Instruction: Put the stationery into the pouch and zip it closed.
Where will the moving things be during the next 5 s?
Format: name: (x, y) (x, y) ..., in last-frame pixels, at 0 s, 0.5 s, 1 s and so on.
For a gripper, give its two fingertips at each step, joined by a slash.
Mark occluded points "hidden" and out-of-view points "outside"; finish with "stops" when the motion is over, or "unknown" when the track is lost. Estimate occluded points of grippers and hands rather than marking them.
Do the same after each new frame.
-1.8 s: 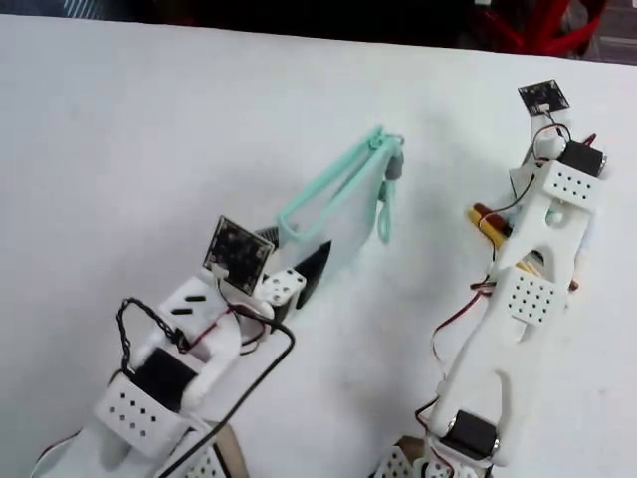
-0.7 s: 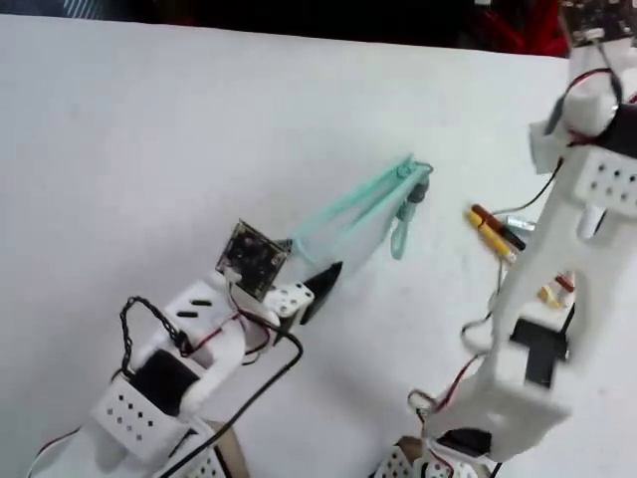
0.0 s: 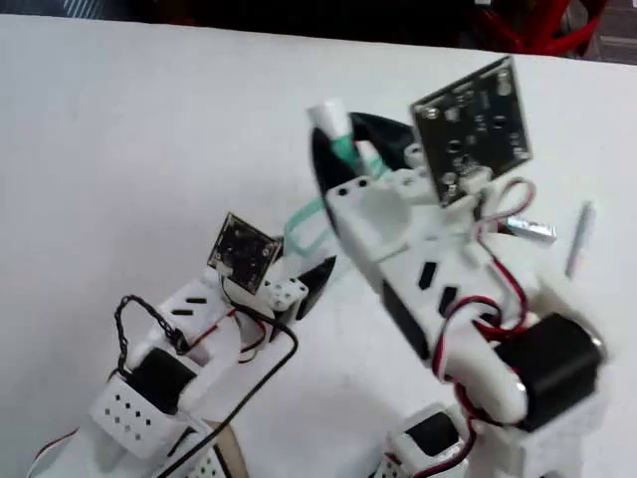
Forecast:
translucent pouch with mint zipper: (352, 220) (350, 218) (346, 215) (345, 214) (356, 234) (356, 237) (347, 217) (340, 207) (327, 194) stops
green and white glue stick: (350, 150) (320, 167) (307, 165) (307, 164) (323, 188) (326, 200) (320, 179) (320, 170) hidden hidden hidden
left gripper: (296, 236)/(336, 256) (295, 236)/(336, 255) (293, 235)/(334, 255) (289, 230)/(329, 249) (291, 230)/(331, 249) (290, 229)/(330, 248) (282, 223)/(323, 242) (278, 215)/(320, 236) (266, 203)/(309, 218) (267, 201)/(304, 214) (268, 207)/(304, 220)
right gripper: (317, 127)/(349, 114) (286, 145)/(315, 131) (278, 141)/(307, 126) (283, 146)/(310, 132) (304, 178)/(332, 163) (308, 185)/(336, 170) (304, 167)/(332, 154) (306, 161)/(333, 149) (344, 168)/(396, 145) (410, 205)/(453, 202) (413, 203)/(455, 200)

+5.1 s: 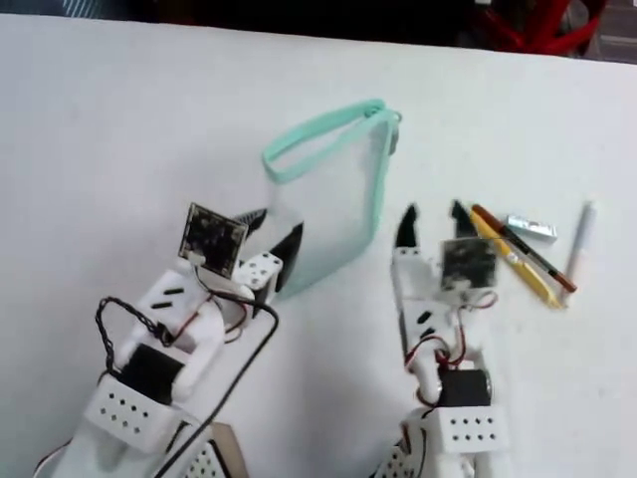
black and red pen: (524, 248) (524, 248) (524, 248) (535, 231) (543, 219) (545, 217) (546, 214) (547, 214) (547, 212) (539, 202) (510, 183)
right gripper: (413, 203)/(456, 199) (440, 196)/(480, 203) (475, 194)/(514, 213) (495, 202)/(526, 227) (506, 206)/(532, 231) (515, 208)/(532, 228) (524, 210)/(532, 224) (525, 211)/(533, 224) (526, 211)/(533, 223) (516, 203)/(524, 214) (486, 191)/(495, 199)

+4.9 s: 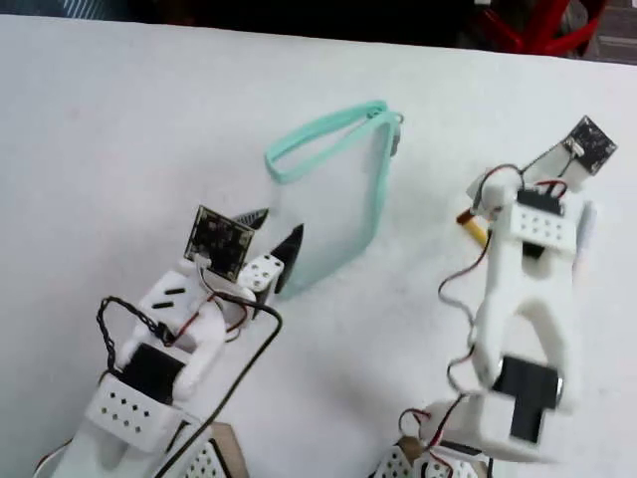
translucent pouch with mint zipper: (329, 194) (329, 194) (329, 194) (329, 194) (329, 194) (339, 197) stops
black and red pen: (517, 186) (482, 169) (458, 158) (472, 120) (359, 90) (308, 78) (311, 84) (318, 98) (338, 125) hidden hidden
left gripper: (269, 208)/(304, 223) (269, 208)/(304, 223) (269, 208)/(304, 223) (269, 207)/(304, 221) (270, 209)/(304, 222) (277, 212)/(311, 227) stops
right gripper: (492, 193)/(501, 201) (464, 183)/(474, 189) (445, 177)/(455, 180) (447, 144)/(461, 146) (347, 124)/(361, 117) (302, 104)/(316, 93) (307, 110)/(322, 100) (309, 123)/(328, 112) (321, 136)/(354, 118) (352, 145)/(387, 129) (424, 172)/(461, 169)

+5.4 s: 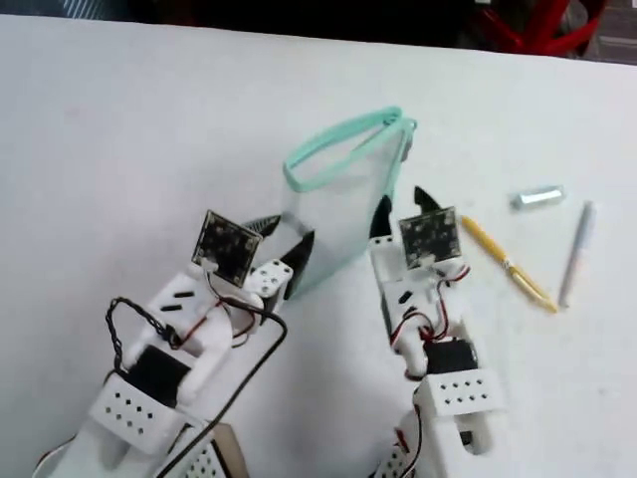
yellow pen: (509, 264) (509, 264) (509, 264) (509, 264) (509, 264) (509, 264) hidden hidden hidden (500, 272) (493, 277)
right gripper: (386, 194)/(416, 185) (376, 201)/(398, 192) (371, 203)/(391, 195) (371, 203)/(391, 195) (371, 208)/(390, 200) (417, 188)/(441, 186) (453, 202)/(478, 203) (473, 214)/(498, 217) (471, 221)/(495, 222) (473, 226)/(492, 226) (477, 230)/(491, 229)

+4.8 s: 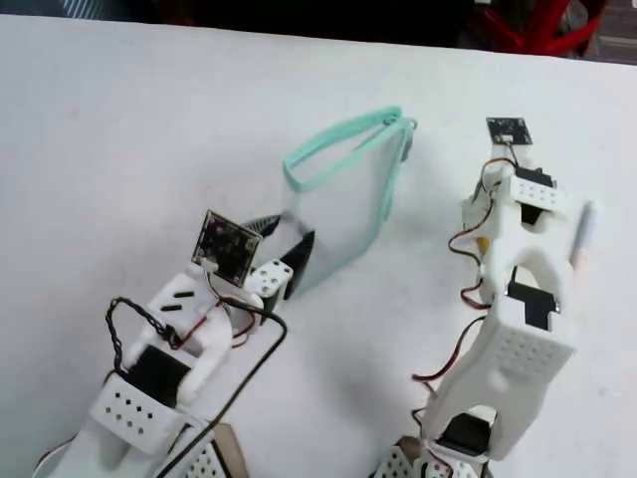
yellow pen: (495, 276) (490, 278) (485, 280) (485, 280) (485, 277) (454, 191) (412, 103) (366, 84) (331, 71) (319, 84) (304, 102)
left gripper: (281, 214)/(315, 229) (279, 221)/(316, 238) (277, 227)/(317, 246) stops
right gripper: (476, 229)/(491, 228) (478, 231)/(492, 230) (481, 232)/(493, 232) (481, 232)/(493, 232) (482, 228)/(494, 228) (445, 146)/(460, 145) (397, 68)/(416, 63) (349, 57)/(372, 44) (315, 43)/(334, 32) (301, 54)/(320, 45) (286, 70)/(303, 63)

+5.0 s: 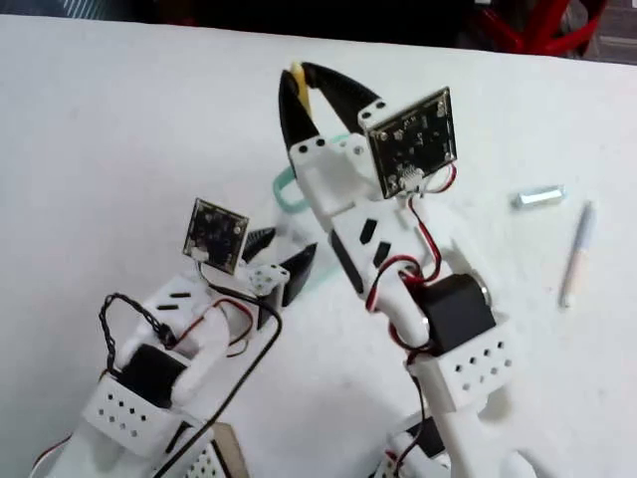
yellow pen: (304, 102) (317, 129) hidden hidden hidden hidden hidden hidden hidden hidden hidden
small silver-blue eraser: (538, 197) (538, 197) (538, 197) (538, 197) (538, 197) (538, 197) (538, 197) (538, 197) (531, 202) (523, 207) (515, 213)
right gripper: (286, 70)/(303, 63) (300, 107)/(317, 99) (306, 143)/(330, 124) (395, 123)/(446, 99) (429, 150)/(475, 143) (446, 167)/(486, 170) (526, 164)/(562, 181) (548, 174)/(581, 192) (539, 182)/(569, 196) (527, 189)/(554, 198) (515, 196)/(539, 200)

